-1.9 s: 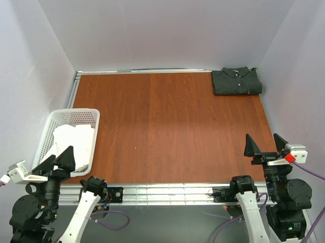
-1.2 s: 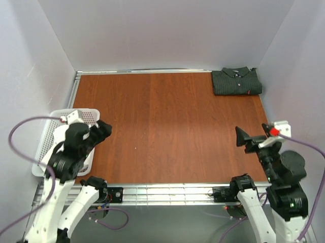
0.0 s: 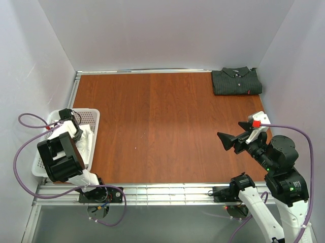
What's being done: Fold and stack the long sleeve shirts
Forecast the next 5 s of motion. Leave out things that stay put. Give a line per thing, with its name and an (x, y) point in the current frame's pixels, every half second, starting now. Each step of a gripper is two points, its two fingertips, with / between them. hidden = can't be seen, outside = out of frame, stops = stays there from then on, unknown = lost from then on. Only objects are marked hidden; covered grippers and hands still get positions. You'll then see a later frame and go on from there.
white long sleeve shirt: (70, 146) (74, 103) (147, 117) (188, 126) (188, 126) (188, 126) (190, 114) (192, 100) (188, 92) (169, 132) (161, 139)
left gripper: (76, 140)/(79, 138) (73, 81)/(78, 78) (121, 93)/(128, 98) (134, 111)/(147, 119) (151, 125)/(155, 138) (173, 96)/(179, 108) (172, 77)/(179, 88) (170, 60)/(176, 69) (157, 68)/(159, 70) (126, 127)/(130, 129) (111, 123)/(127, 128)
right gripper: (217, 133)/(239, 122) (218, 133)/(240, 123) (217, 133)/(238, 123) (207, 133)/(223, 125) (184, 141)/(188, 131) (184, 150)/(186, 138) (197, 130)/(199, 118) (210, 107)/(212, 97) (215, 95)/(218, 91) (193, 154)/(197, 143) (194, 142)/(200, 131)

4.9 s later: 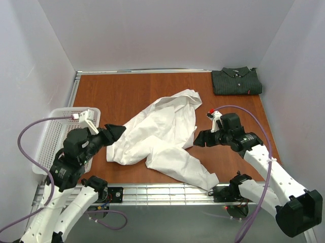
white long sleeve shirt: (161, 139) (161, 139) (162, 139) (165, 139) (169, 136) (172, 135) (173, 135) (172, 136) (168, 139) stops
left gripper: (108, 124)/(126, 128) (123, 119)/(133, 127) (132, 114)/(137, 126) (134, 118)/(137, 125) (135, 117)/(137, 122) (136, 109)/(142, 116) (134, 115)/(141, 125) (130, 124)/(134, 136) (131, 112)/(134, 125) (135, 116)/(136, 129) (135, 120)/(136, 133)
right gripper: (193, 144)/(200, 132) (195, 137)/(199, 128) (202, 137)/(205, 130) (217, 140)/(220, 134) (229, 140)/(233, 133) (222, 134)/(229, 125) (205, 139)/(209, 128) (190, 153)/(190, 138) (188, 147)/(188, 133) (206, 112)/(211, 100) (195, 111)/(198, 99)

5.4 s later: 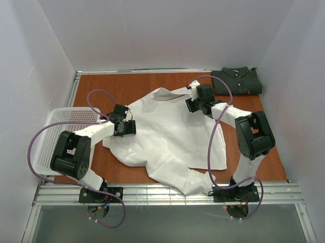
white long sleeve shirt: (168, 139) (169, 138) (171, 137) (175, 138) (178, 139) (182, 140) (182, 140) (182, 140) (182, 144) (181, 147) (179, 147)
left gripper: (135, 120)/(136, 134) (135, 120)/(136, 134) (136, 120)/(137, 135) (135, 123)/(137, 137) (134, 125)/(137, 140) (134, 128)/(138, 143) (148, 118)/(150, 131) (162, 107)/(163, 120) (166, 120)/(168, 134) (166, 128)/(170, 142) (161, 122)/(165, 136)
right gripper: (190, 112)/(185, 100) (198, 116)/(197, 104) (206, 120)/(209, 108) (203, 122)/(206, 109) (198, 123)/(200, 110) (192, 124)/(194, 111) (187, 110)/(189, 98) (181, 95)/(184, 84) (180, 97)/(183, 87) (175, 103)/(177, 92) (167, 99)/(169, 88)

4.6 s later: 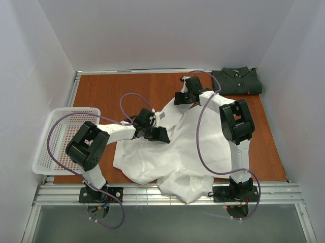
left gripper: (166, 128)/(170, 143) (160, 120)/(164, 134) (156, 115)/(160, 129) (159, 121)/(163, 136) (163, 128)/(166, 143) (160, 123)/(163, 137) (148, 103)/(152, 115) (144, 93)/(148, 104) (148, 92)/(151, 105) (144, 95)/(146, 97) (145, 93)/(148, 91)
right gripper: (174, 104)/(175, 93) (165, 97)/(168, 87) (161, 94)/(164, 85) (174, 109)/(177, 98) (187, 123)/(190, 112) (193, 133)/(196, 121) (190, 137)/(194, 125) (190, 141)/(193, 129) (189, 143)/(192, 131) stops

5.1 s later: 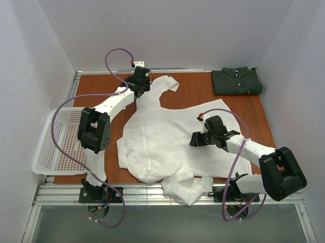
white long sleeve shirt: (180, 142) (180, 142) (180, 142) (180, 141) (180, 140) (180, 140) (181, 140) (185, 141) (187, 141) (186, 140) (184, 137)
left gripper: (145, 92)/(149, 90) (128, 93)/(134, 104) (133, 96)/(140, 106) (135, 97)/(140, 105) (139, 96)/(141, 102) (141, 104)/(144, 104) (135, 118)/(138, 129) (136, 114)/(142, 126) (141, 103)/(147, 116) (146, 89)/(150, 101) (141, 85)/(146, 96)
right gripper: (189, 145)/(192, 133) (188, 147)/(191, 135) (187, 148)/(190, 135) (187, 149)/(190, 136) (187, 149)/(189, 137) (187, 148)/(189, 135) (188, 144)/(190, 132) (193, 142)/(196, 129) (187, 145)/(190, 133) (175, 151)/(178, 139) (178, 148)/(180, 136)

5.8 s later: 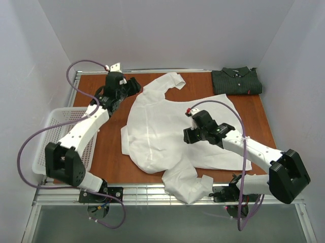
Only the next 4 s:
white long sleeve shirt: (180, 134) (176, 132) (172, 130) (168, 128) (169, 127) stops
left gripper: (134, 77)/(141, 89) (131, 84)/(139, 96) (128, 91)/(137, 102) (125, 98)/(134, 108) (123, 110)/(133, 122) (122, 123)/(131, 135) (120, 134)/(130, 148) (120, 131)/(132, 144) (118, 132)/(129, 144)
right gripper: (184, 142)/(184, 130) (183, 141)/(183, 129) (181, 140)/(183, 128) (179, 139)/(182, 127) (191, 136)/(196, 124) (205, 132)/(211, 120) (215, 130)/(223, 118) (181, 150)/(186, 137) (161, 173)/(157, 160)

